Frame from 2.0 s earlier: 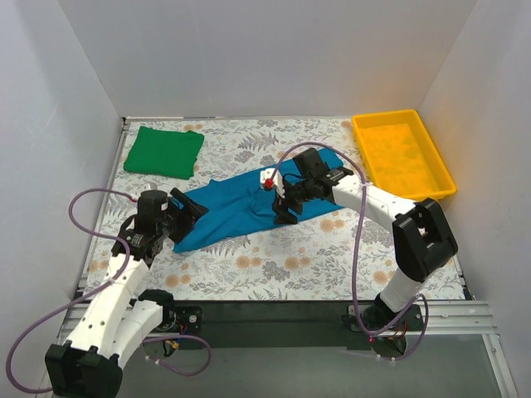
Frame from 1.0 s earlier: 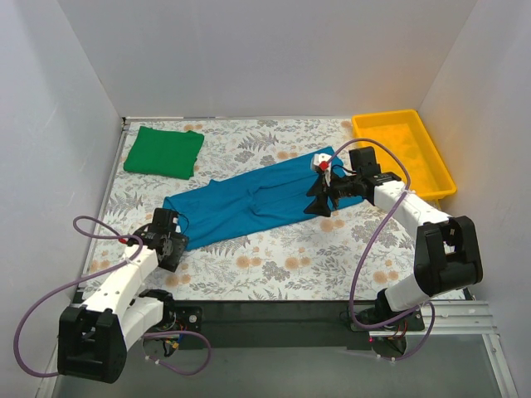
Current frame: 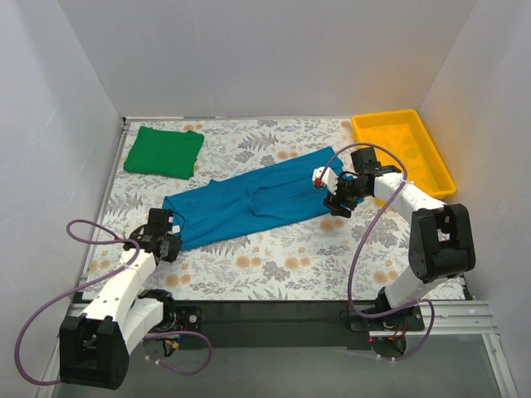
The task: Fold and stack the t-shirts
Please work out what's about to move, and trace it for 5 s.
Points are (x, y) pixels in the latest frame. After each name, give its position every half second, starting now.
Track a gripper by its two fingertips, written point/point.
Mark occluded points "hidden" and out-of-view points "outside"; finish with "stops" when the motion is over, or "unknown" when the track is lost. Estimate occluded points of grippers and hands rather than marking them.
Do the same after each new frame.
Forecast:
blue t-shirt: (259, 199) (259, 199) (260, 202) (276, 219) (277, 222) (277, 222) (277, 222) (277, 221) (277, 219) (281, 210) (287, 202)
robot's left gripper: (176, 250)/(177, 247) (176, 248)/(176, 246) (175, 250)/(175, 248) (176, 252)/(177, 250) (163, 257)/(171, 234) (181, 216)/(196, 201) (176, 207)/(190, 198) (183, 200)/(185, 199) (194, 185)/(196, 185) (220, 160)/(222, 160) (231, 135)/(236, 134)
robot's right gripper: (331, 214)/(334, 198) (342, 215)/(340, 200) (347, 213)/(347, 213) (366, 247)/(366, 247) (365, 232)/(365, 219) (327, 233)/(327, 221) stops

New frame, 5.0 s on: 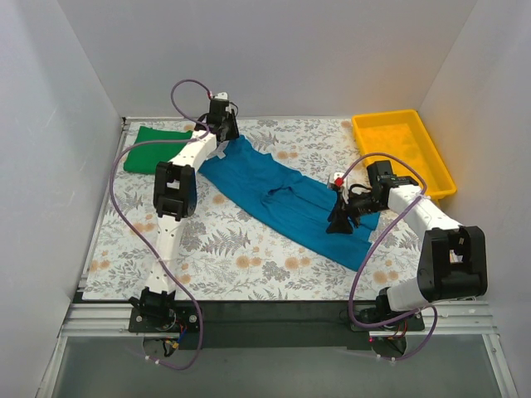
blue t-shirt: (288, 201) (288, 201) (288, 201) (288, 206) (289, 228) (290, 233) (290, 233) (290, 233) (296, 226) (307, 221) (305, 219)
robot's left gripper: (229, 135)/(236, 133) (194, 138)/(209, 132) (175, 194)/(191, 184) (180, 205)/(196, 195) (192, 215)/(205, 204) (200, 215)/(211, 203) (206, 204)/(215, 194) (202, 206)/(211, 196) (209, 207)/(218, 197) (238, 174)/(246, 166) (247, 159)/(248, 157)
robot's right gripper: (326, 231)/(327, 220) (320, 212)/(324, 200) (295, 242)/(297, 227) (303, 244)/(304, 237) (289, 273)/(289, 273) (288, 207)/(290, 193) (279, 176)/(287, 172) (275, 179)/(278, 178) (299, 170)/(299, 170) (316, 178)/(325, 175) (333, 183)/(340, 176)

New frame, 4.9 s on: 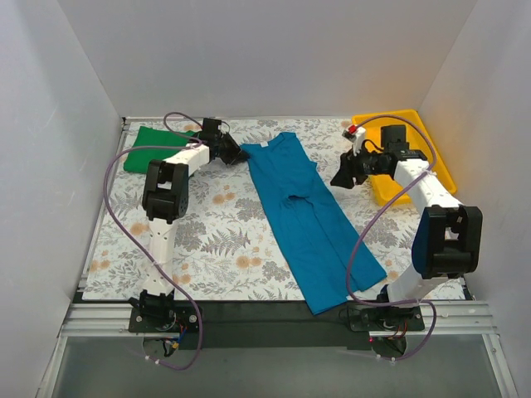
blue t-shirt: (307, 221) (292, 207) (287, 202) stops
robot's left gripper: (247, 159)/(249, 158) (232, 149)/(233, 148) (210, 154)/(221, 146) (196, 181)/(218, 177) (204, 205)/(223, 205) (205, 208)/(224, 206) (205, 209)/(224, 207) stops
robot's right gripper: (330, 183)/(338, 176) (336, 186)/(343, 179) (331, 196)/(337, 186) (335, 214)/(348, 191) (328, 198)/(341, 180) (306, 152)/(318, 143) (299, 143)/(313, 139) (297, 142)/(312, 139) (295, 141)/(310, 140) (293, 137)/(307, 138) (291, 141)/(298, 142)

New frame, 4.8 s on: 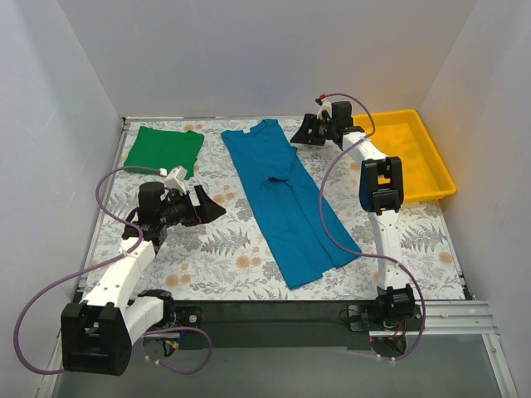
robot's left gripper: (207, 213)/(225, 210) (207, 213)/(225, 210) (208, 213)/(226, 210) (208, 213)/(227, 210) (209, 214)/(227, 211) (209, 214)/(227, 211) (209, 213)/(228, 211) (241, 229)/(257, 236) (286, 275)/(293, 297) (292, 270)/(298, 285) (295, 274)/(297, 279)
robot's right gripper: (291, 140)/(301, 142) (291, 146)/(297, 147) (293, 149)/(295, 149) (295, 146)/(295, 146) (293, 144)/(293, 144) (272, 153)/(272, 153) (268, 157)/(274, 154) (309, 187)/(315, 171) (338, 250)/(336, 221) (345, 261)/(339, 234) (353, 269)/(345, 246)

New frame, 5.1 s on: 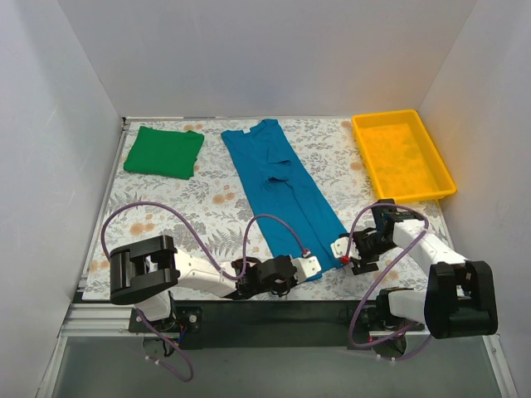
blue t-shirt: (287, 202) (286, 202) (284, 202) (283, 201) (282, 201) (281, 197) (279, 190) (277, 183) (275, 177) stops
robot's left gripper: (296, 276)/(297, 279) (295, 278)/(296, 280) (294, 280)/(295, 282) (294, 280)/(295, 282) (292, 280)/(293, 283) (288, 269)/(289, 271) (278, 247)/(279, 249) (265, 219)/(266, 220) (258, 198)/(260, 200) (252, 186)/(253, 187) (236, 169)/(251, 174)
robot's right gripper: (354, 270)/(345, 249) (348, 262)/(346, 257) (343, 254)/(343, 253) (340, 250)/(340, 250) (340, 248)/(340, 248) (338, 234)/(338, 234) (326, 207)/(326, 207) (314, 188)/(314, 188) (306, 172)/(306, 172) (299, 159)/(299, 159) (296, 154)/(305, 140)

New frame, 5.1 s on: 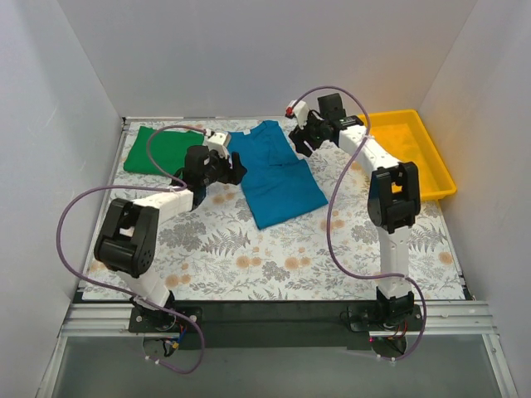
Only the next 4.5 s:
blue t-shirt: (274, 173) (274, 173) (274, 173) (274, 176) (281, 201) (281, 235) (279, 219) (275, 212) (269, 207) (261, 206)
robot's left gripper: (232, 165)/(247, 170) (260, 218)/(269, 236) (261, 217)/(268, 231) (264, 220)/(265, 222) (285, 254)/(285, 256) (288, 295)/(289, 297) (255, 223)/(257, 224) (242, 215)/(244, 215) (235, 210)/(237, 210) (197, 207)/(217, 197)
robot's right gripper: (296, 151)/(306, 136) (321, 217)/(315, 196) (321, 212)/(315, 192) (318, 205)/(316, 198) (334, 236)/(334, 236) (344, 256)/(344, 256) (295, 180)/(295, 180) (277, 175)/(277, 175) (268, 171)/(268, 171) (251, 169)/(262, 153)

